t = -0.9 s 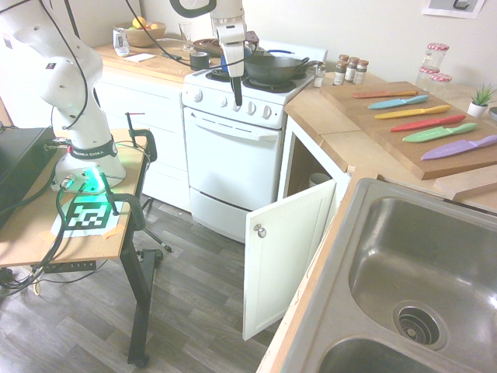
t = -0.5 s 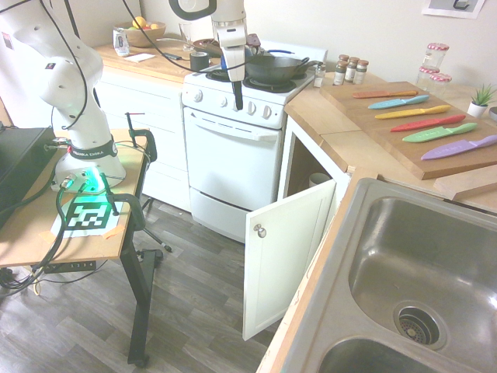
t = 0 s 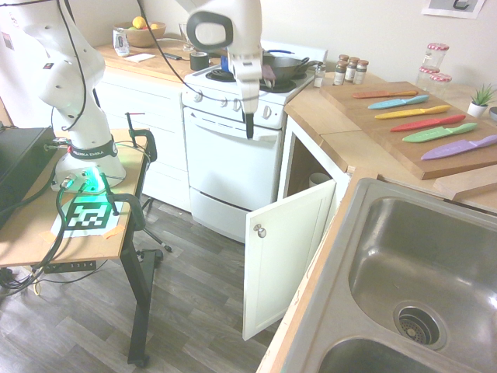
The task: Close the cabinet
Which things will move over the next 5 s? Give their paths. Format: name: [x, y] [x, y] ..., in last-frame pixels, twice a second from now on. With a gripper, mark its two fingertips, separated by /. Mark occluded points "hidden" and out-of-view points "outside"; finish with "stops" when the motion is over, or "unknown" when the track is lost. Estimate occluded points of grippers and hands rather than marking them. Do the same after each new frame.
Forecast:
white cabinet door with metal knob: [283, 260] [283, 260] [283, 260] [283, 260] [283, 260] [283, 260] [283, 260] [283, 260] [283, 260] [280, 256] [283, 242]
gripper: [250, 133]/[247, 121] [266, 166]/[263, 150] [282, 190]/[278, 171] [293, 213]/[290, 191] [292, 231]/[291, 207] [290, 233]/[289, 209] [290, 233]/[288, 213] [291, 225]/[290, 216] [289, 220]/[289, 220] [280, 219]/[280, 219] [274, 194]/[274, 194]

